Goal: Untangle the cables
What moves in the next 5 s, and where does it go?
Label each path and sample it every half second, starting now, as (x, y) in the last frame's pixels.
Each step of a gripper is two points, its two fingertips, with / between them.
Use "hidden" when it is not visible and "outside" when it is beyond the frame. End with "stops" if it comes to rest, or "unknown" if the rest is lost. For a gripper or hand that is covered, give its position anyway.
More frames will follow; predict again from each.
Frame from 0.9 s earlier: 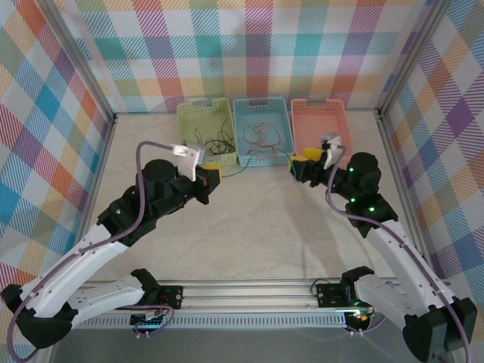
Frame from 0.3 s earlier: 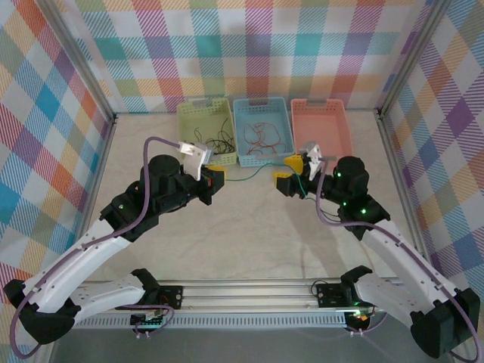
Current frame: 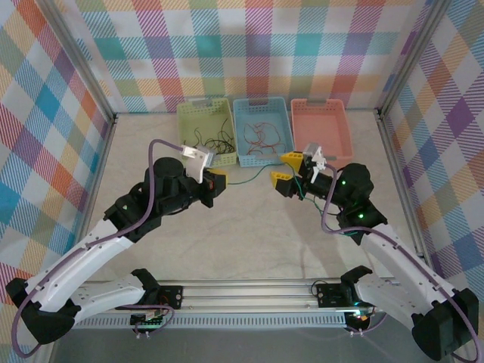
green cable: (290, 184) (287, 180) (313, 137) (323, 109) (307, 114) (304, 125) (308, 129) (308, 131) (309, 131) (316, 129) (315, 129)
pink plastic basket: (321, 132) (321, 132) (321, 132) (321, 132) (321, 132) (321, 132) (321, 132) (321, 132) (323, 133) (331, 133) (327, 134)
robot's left gripper: (227, 175)/(227, 175) (230, 180)/(230, 180) (208, 175)/(230, 184) (193, 188)/(217, 196) (193, 191)/(218, 198) stops
robot's right gripper: (272, 173)/(281, 158) (276, 157)/(276, 157) (301, 121)/(302, 120) (337, 106)/(337, 106) (326, 114)/(338, 114) (329, 123)/(341, 124) (303, 126)/(314, 129) (294, 137)/(300, 140) (296, 139)/(297, 139) (306, 138)/(306, 138) (297, 137)/(297, 137)

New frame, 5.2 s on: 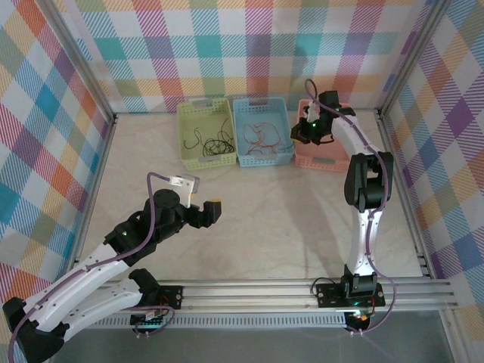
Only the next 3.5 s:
robot's left gripper: (194, 193)/(218, 200) (194, 193)/(218, 200) (191, 191)/(217, 198) (153, 180)/(183, 175) (151, 180)/(179, 178) (153, 179)/(179, 178) (155, 175)/(179, 173) (156, 181)/(181, 180)
robot's right gripper: (291, 138)/(292, 138) (309, 139)/(309, 139) (312, 137)/(323, 139) (317, 137)/(338, 141) (317, 179)/(342, 180) (321, 176)/(345, 177) stops

